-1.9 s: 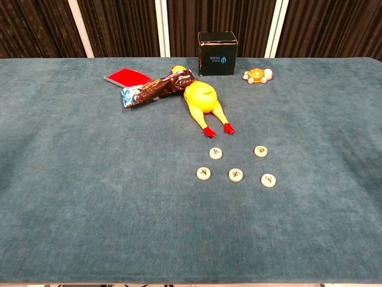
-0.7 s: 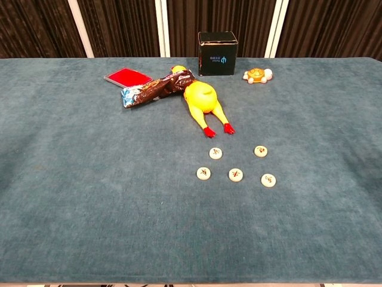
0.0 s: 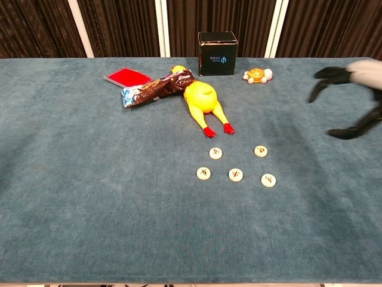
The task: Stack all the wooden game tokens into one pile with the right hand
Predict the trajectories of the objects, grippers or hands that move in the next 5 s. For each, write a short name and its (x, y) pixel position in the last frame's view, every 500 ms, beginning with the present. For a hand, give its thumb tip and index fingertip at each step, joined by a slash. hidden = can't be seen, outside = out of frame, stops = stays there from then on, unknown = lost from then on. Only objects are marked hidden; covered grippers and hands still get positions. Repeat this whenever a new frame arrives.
wooden token with red character: (215, 154) (215, 154) (215, 154) (215, 154) (215, 154) (216, 154) (216, 153) (223, 154) (232, 161) (236, 169) (235, 172)
right robot hand: (328, 132)/(310, 101) (262, 145)/(249, 121) (234, 147)/(225, 126) (222, 154)/(215, 135) (219, 159)/(214, 144) (217, 161)/(213, 147) (218, 159)/(214, 145) (226, 161)/(221, 146) (234, 169)/(229, 153) (237, 177)/(233, 162) (237, 179)/(233, 164)

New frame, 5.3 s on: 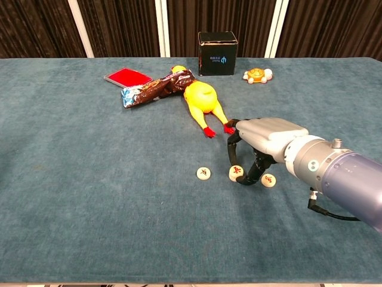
wooden token with black character: (204, 173) (204, 173) (204, 173) (204, 173) (204, 173) (204, 173) (204, 173) (203, 173) (202, 172) (210, 164) (231, 159)
right robot hand: (238, 179)/(234, 164) (238, 179)/(233, 164) (239, 180)/(234, 164) (224, 172)/(215, 154) (214, 178)/(207, 160) (212, 181)/(206, 164) (211, 181)/(205, 166) (208, 181)/(204, 167) (205, 179)/(202, 165) (213, 171)/(209, 157) (235, 166)/(230, 151)

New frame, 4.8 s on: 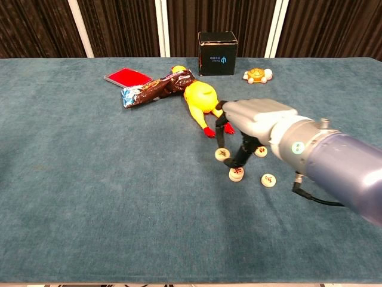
wooden token with black character: (222, 155) (245, 164) (245, 170) (238, 169) stops
right robot hand: (226, 161)/(221, 146) (249, 172)/(244, 157) (248, 177)/(243, 162) (241, 176)/(236, 162) (241, 177)/(236, 163) (242, 176)/(236, 162) (242, 175)/(233, 159) (254, 162)/(245, 146) (276, 150)/(267, 132) (270, 155)/(260, 135) (261, 159)/(255, 145)

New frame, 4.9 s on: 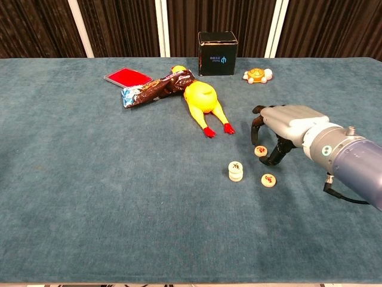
wooden token with red character: (261, 151) (261, 151) (260, 151) (258, 147) (251, 144) (236, 152) (232, 157) (234, 159) (236, 162) stops
right robot hand: (261, 159)/(255, 144) (260, 160)/(255, 146) (261, 159)/(257, 146) (260, 153)/(256, 140) (252, 151)/(247, 137) (239, 159)/(233, 145) (233, 164)/(227, 150) (236, 167)/(230, 153) (238, 170)/(232, 155) stops

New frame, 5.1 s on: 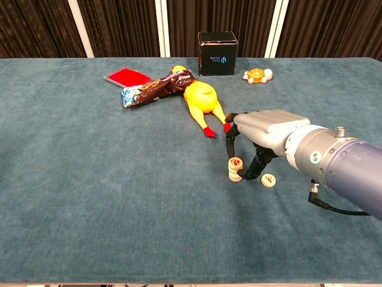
wooden token with red character: (269, 181) (269, 181) (269, 181) (269, 181) (269, 181) (268, 181) (267, 181) (265, 178) (267, 161) (249, 155) (238, 157)
right robot hand: (239, 172)/(231, 157) (249, 167)/(239, 150) (270, 180)/(260, 163) (274, 186)/(264, 168) (275, 188)/(267, 171) (273, 187)/(267, 173) (271, 187)/(266, 173) (269, 185)/(263, 171) (272, 167)/(265, 153) (253, 162)/(246, 148) (242, 164)/(236, 149)

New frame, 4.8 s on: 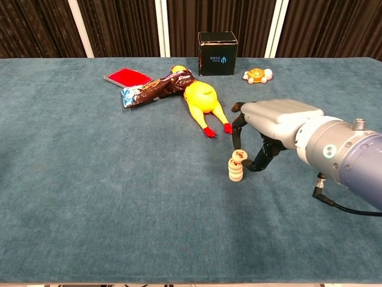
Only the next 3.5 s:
right robot hand: (244, 163)/(237, 148) (239, 165)/(233, 151) (242, 166)/(236, 152) (243, 167)/(236, 154) (242, 166)/(235, 152) (282, 133)/(271, 104) (314, 106)/(300, 65) outside

